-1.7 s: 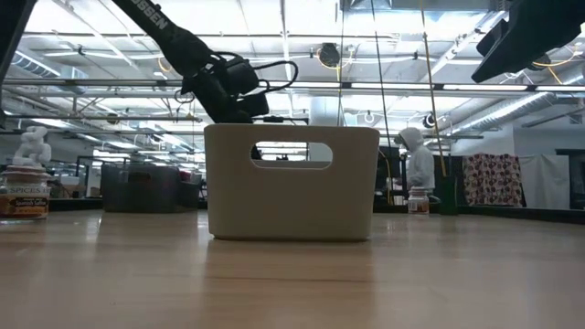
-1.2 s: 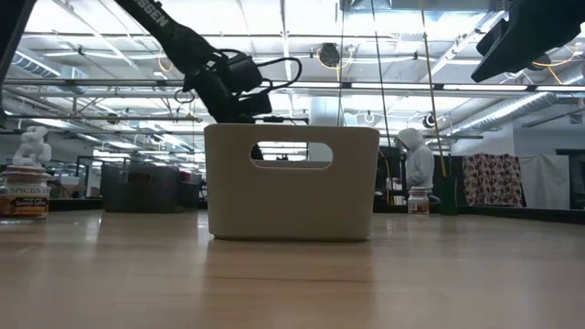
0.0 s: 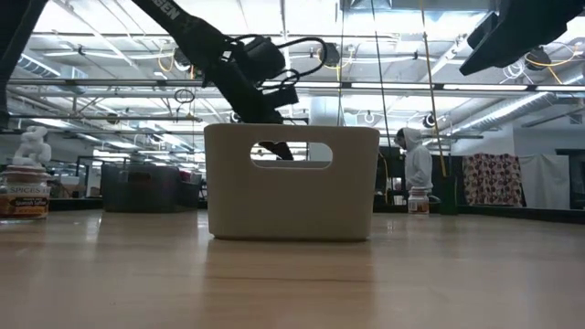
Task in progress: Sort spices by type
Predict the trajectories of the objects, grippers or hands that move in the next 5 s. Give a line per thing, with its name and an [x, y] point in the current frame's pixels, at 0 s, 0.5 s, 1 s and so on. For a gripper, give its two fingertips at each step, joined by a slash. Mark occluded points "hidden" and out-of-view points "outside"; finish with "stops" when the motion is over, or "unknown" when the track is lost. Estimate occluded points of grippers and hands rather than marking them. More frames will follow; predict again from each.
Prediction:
robot's left gripper: [294, 160]/[294, 160] [285, 171]/[285, 172] [280, 171]/[280, 171] [309, 135]/[309, 135] [242, 150]/[242, 151] [229, 160]/[229, 160] [230, 176]/[230, 176] [235, 186]/[235, 186] [245, 184]/[246, 184] [241, 184]/[241, 184] [244, 140]/[244, 140]

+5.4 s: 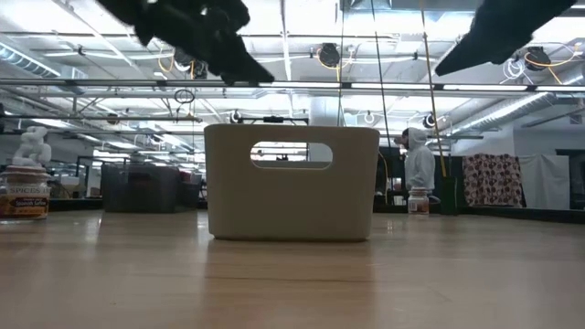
dark green black pepper tin: [448, 196] [448, 196] [448, 196] [448, 196] [448, 196] [449, 196] [458, 192] [460, 168] [443, 130] [425, 112] [408, 104]
robot's left gripper: [274, 79]/[274, 79] [280, 47]/[280, 47] [281, 87]/[281, 86] [282, 86]/[281, 82] [279, 94]/[278, 90] [277, 98]/[277, 94] [278, 98]/[277, 94] [278, 96]/[277, 90] [297, 48]/[295, 34] [353, 69]/[353, 55] [367, 80]/[368, 61]
robot's right gripper: [436, 72]/[436, 72] [423, 78]/[423, 78] [446, 127]/[456, 126] [433, 164]/[461, 162] [438, 185]/[466, 183] [442, 189]/[467, 187] [458, 189]/[468, 187] [463, 159]/[473, 160] [459, 108]/[464, 115] [433, 84]/[430, 97] [420, 91]/[413, 105]

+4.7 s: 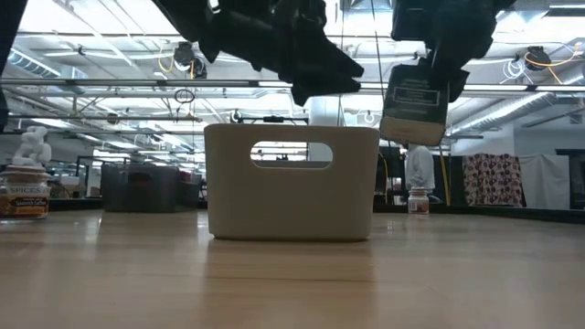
dark green black pepper tin: [416, 103] [400, 105] [385, 106] [370, 107] [362, 104] [357, 103] [357, 105] [356, 110] [332, 119] [303, 129] [298, 154]
robot's left gripper: [361, 86]/[362, 71] [367, 81]/[369, 59] [370, 80]/[371, 58] [373, 71]/[373, 50] [368, 81]/[368, 61] [367, 85]/[367, 65] [366, 85]/[365, 71] [363, 91]/[363, 78] [332, 67]/[335, 60] [298, 112]/[308, 110] [292, 136]/[303, 133]
robot's right gripper: [431, 87]/[425, 100] [408, 96]/[402, 107] [391, 90]/[386, 101] [389, 91]/[384, 102] [379, 88]/[375, 99] [377, 88]/[373, 98] [377, 87]/[373, 99] [381, 77]/[374, 94] [398, 63]/[395, 78] stops

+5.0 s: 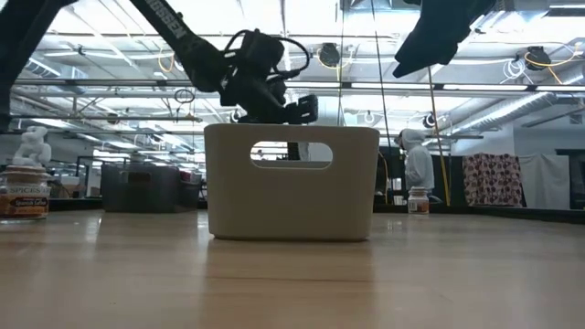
dark green black pepper tin: [298, 154] [296, 169] [294, 180] hidden hidden hidden hidden hidden hidden hidden hidden
robot's left gripper: [292, 136]/[303, 133] [297, 145]/[308, 143] [292, 149]/[303, 148] [289, 151]/[310, 148] [289, 151]/[311, 148] [302, 120]/[322, 122] [285, 112]/[291, 107] [295, 124]/[310, 116] [304, 144]/[320, 139] [294, 167]/[313, 164] [290, 169]/[309, 167]
robot's right gripper: [397, 61]/[396, 74] [397, 61]/[396, 75] [402, 70]/[401, 83] [401, 69]/[400, 83] [401, 69]/[401, 83] [401, 69]/[402, 84] [383, 65]/[386, 79] [374, 77]/[379, 89] [387, 88]/[390, 99] [399, 96]/[399, 104] [401, 98]/[402, 106]

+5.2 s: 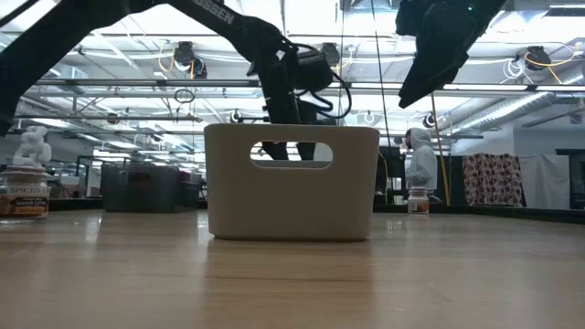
dark green black pepper tin: hidden hidden hidden hidden [305, 134] [308, 49] [320, 27] [329, 20] [333, 24] [355, 15] [385, 0]
robot's left gripper: [290, 175]/[309, 174] [288, 186]/[307, 186] [292, 194]/[309, 194] [301, 191]/[310, 191] [310, 131]/[318, 130] [314, 48]/[316, 40] [334, 21]/[333, 11] [339, 21]/[338, 11] [341, 22]/[340, 13] [330, 25]/[329, 9] outside
robot's right gripper: [401, 97]/[401, 106] [401, 97]/[402, 106] [402, 98]/[403, 107] [404, 99]/[404, 108] [401, 100]/[400, 104] [357, 34]/[359, 44] [354, 9]/[351, 28] [352, 4]/[349, 24] [350, 20]/[350, 28] [368, 11]/[367, 18] outside

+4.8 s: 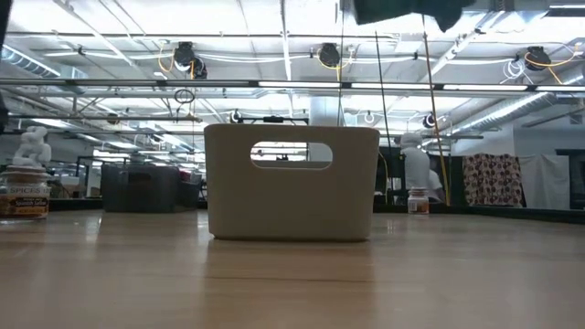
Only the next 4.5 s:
dark green black pepper tin: [385, 0] hidden hidden hidden hidden hidden hidden [331, 30] [317, 85] [312, 136]
robot's left gripper: outside outside outside outside outside outside outside outside [301, 91]/[310, 85] [305, 130]/[315, 125]
robot's right gripper: outside/[396, 3] outside outside outside outside outside outside outside/[410, 5] outside/[410, 24] outside/[410, 22]

